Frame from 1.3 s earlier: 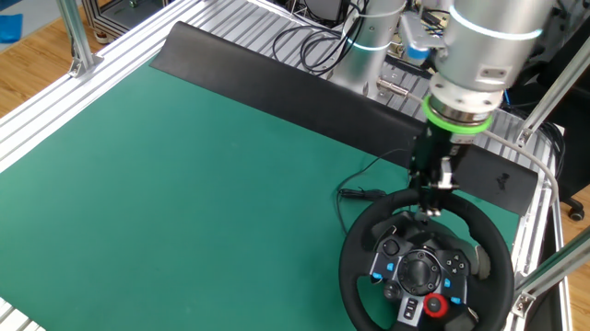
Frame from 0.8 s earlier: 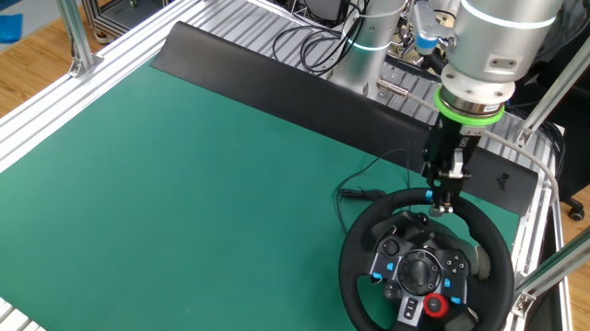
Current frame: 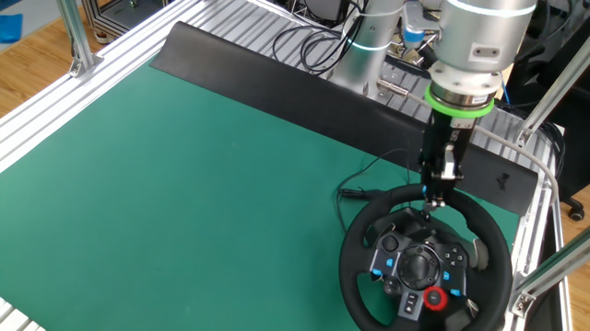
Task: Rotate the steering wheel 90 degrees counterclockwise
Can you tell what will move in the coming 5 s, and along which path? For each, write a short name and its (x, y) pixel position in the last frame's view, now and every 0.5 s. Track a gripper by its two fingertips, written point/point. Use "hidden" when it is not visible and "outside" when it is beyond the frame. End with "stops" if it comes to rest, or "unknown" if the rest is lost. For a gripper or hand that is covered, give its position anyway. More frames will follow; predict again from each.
black robot gripper: (430, 210)/(429, 193) (428, 212)/(427, 195) (426, 214)/(425, 198) (426, 214)/(424, 198) (427, 213)/(425, 197) (428, 212)/(426, 195) (425, 214)/(423, 197) (421, 216)/(418, 200) stops

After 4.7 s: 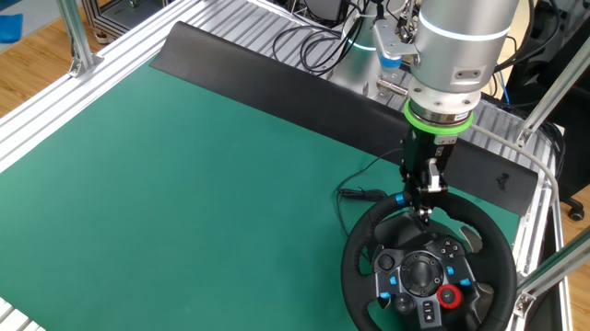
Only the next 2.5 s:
black robot gripper: (420, 217)/(418, 200) (420, 217)/(418, 200) (425, 217)/(405, 180) (425, 214)/(390, 172) (408, 210)/(373, 171) (399, 209)/(366, 172)

